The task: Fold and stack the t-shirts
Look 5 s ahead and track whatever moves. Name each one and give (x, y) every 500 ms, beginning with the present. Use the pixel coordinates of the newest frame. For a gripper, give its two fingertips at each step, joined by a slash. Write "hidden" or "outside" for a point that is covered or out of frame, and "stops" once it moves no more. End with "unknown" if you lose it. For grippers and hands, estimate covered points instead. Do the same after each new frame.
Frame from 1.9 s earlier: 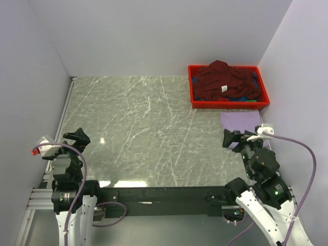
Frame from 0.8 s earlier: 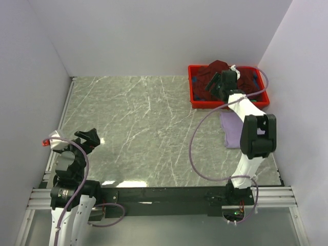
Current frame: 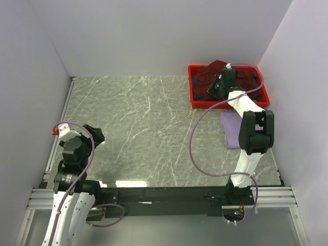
dark red t-shirt: (225, 83) (172, 114) (143, 131) (143, 130) (142, 130) (139, 131) (135, 130) (129, 128) stops
robot's left gripper: (84, 138)/(99, 129) (83, 138)/(98, 128) (87, 138)/(101, 128) (108, 143)/(119, 135) (115, 128)/(124, 122) (112, 128)/(120, 123) (108, 114)/(114, 109) (99, 105)/(109, 98) (105, 116)/(117, 107) (109, 152)/(119, 142) (94, 143)/(101, 133)
robot's right gripper: (206, 90)/(206, 90) (132, 85)/(133, 85) (145, 115)/(153, 112) (155, 143)/(161, 140) (146, 154)/(151, 149) (146, 152)/(146, 152) (152, 165)/(152, 165) (123, 165)/(127, 160) (167, 130)/(174, 128) (173, 113)/(182, 113) (181, 111)/(181, 111)

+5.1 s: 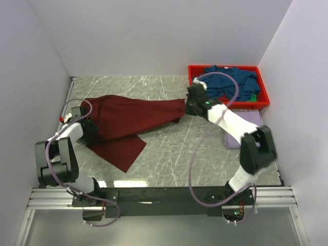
dark red t-shirt: (128, 126) (136, 129) (136, 129) (136, 129) (136, 129) (136, 129) (136, 129) (136, 129) (136, 129) (137, 123) (132, 100)
robot's left gripper: (88, 143)/(96, 133) (86, 141)/(97, 131) (90, 147)/(101, 137) (90, 149)/(101, 139) (95, 150)/(105, 142) (105, 156)/(112, 152) (106, 163)/(112, 158) (108, 165)/(113, 161) (112, 162)/(112, 161) (99, 139)/(99, 139) (67, 84)/(67, 84)
robot's right gripper: (187, 111)/(187, 111) (196, 135)/(204, 137) (197, 135)/(205, 136) (197, 137)/(202, 138) (199, 137)/(199, 137) (199, 136)/(199, 136) (198, 136)/(198, 136) (198, 136)/(198, 136) (198, 136)/(198, 136) (200, 132)/(200, 132) (197, 82)/(197, 82)

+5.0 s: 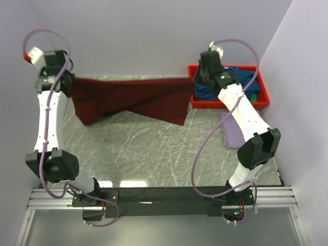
dark red t-shirt: (132, 98) (118, 73) (128, 108) (145, 142) (146, 150) stops
robot's left gripper: (65, 80)/(65, 80) (8, 39)/(8, 39) outside (90, 98)/(90, 98) (98, 100)/(98, 100) (97, 97)/(97, 97) (96, 100)/(96, 100) (97, 94)/(99, 93) (93, 102)/(98, 98) (94, 108)/(98, 104) (96, 108)/(98, 106)
robot's right gripper: (198, 78)/(198, 78) (220, 58)/(220, 58) (242, 59)/(242, 59) (205, 104)/(205, 104) (201, 104)/(201, 104) (201, 104)/(201, 104) (201, 105)/(201, 105) (200, 104)/(200, 104) stops

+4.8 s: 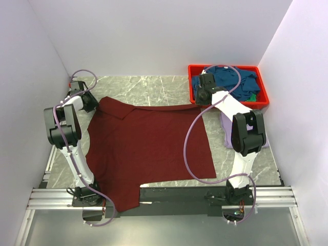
dark red t-shirt: (146, 149) (146, 149) (146, 149) (146, 149) (146, 150) (146, 153) stops
robot's left gripper: (95, 109)/(99, 105) (97, 107)/(97, 107) (95, 99)/(95, 99) (86, 87)/(86, 87) (84, 102)/(84, 102) (87, 113)/(87, 113) (92, 133)/(92, 133) (93, 137)/(93, 137) (92, 135)/(92, 135) (95, 136)/(95, 136) (106, 129)/(106, 129)
robot's right gripper: (199, 103)/(199, 103) (199, 103)/(199, 103) (199, 103)/(199, 103) (199, 103)/(199, 103) (204, 102)/(204, 102) (207, 107)/(207, 107) (209, 121)/(209, 121) (208, 126)/(208, 126) (208, 126)/(209, 126) (205, 122)/(211, 123) (150, 132)/(154, 130)

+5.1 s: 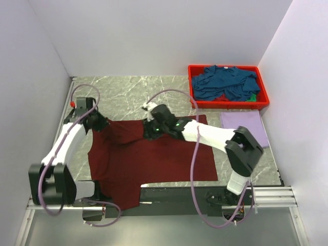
robot's left gripper: (108, 123)/(108, 123) (115, 116)/(115, 116) (116, 116)/(116, 116) (115, 116)/(115, 116) (110, 112)/(110, 112) (101, 123)/(101, 123) (105, 144)/(105, 144) (105, 148)/(105, 148) (104, 153)/(104, 153) (106, 159)/(107, 159) (101, 154)/(109, 144)
robot's right gripper: (143, 137)/(147, 134) (122, 142)/(126, 139) (118, 146)/(121, 143) (121, 144)/(121, 144) (121, 140)/(121, 140) (128, 146)/(128, 146) (133, 148)/(133, 148) (135, 146)/(135, 146) (137, 148)/(137, 148) (139, 152)/(140, 149) (163, 123)/(169, 120)

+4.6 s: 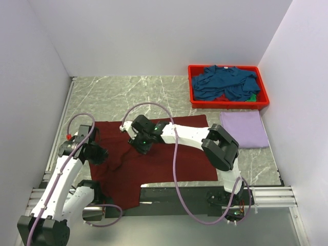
dark red t-shirt: (147, 156) (147, 156) (146, 156) (144, 154) (141, 149) stops
robot's left gripper: (105, 159)/(107, 157) (99, 148)/(106, 138) (93, 128)/(96, 123) (91, 121)/(92, 121) (94, 117)/(101, 111) (128, 140)/(134, 139) (131, 146)/(136, 146) (135, 146)/(135, 146) (135, 146)/(142, 146) (119, 129)/(131, 124) (108, 132)/(118, 127)
robot's right gripper: (139, 152)/(142, 147) (177, 116)/(183, 115) (195, 116)/(200, 119) (198, 119)/(202, 121) (195, 114)/(200, 116) (191, 131)/(196, 133) (192, 133)/(198, 134) (193, 134)/(198, 136) (193, 134)/(198, 135) (194, 136)/(201, 138) (197, 140)/(200, 141)

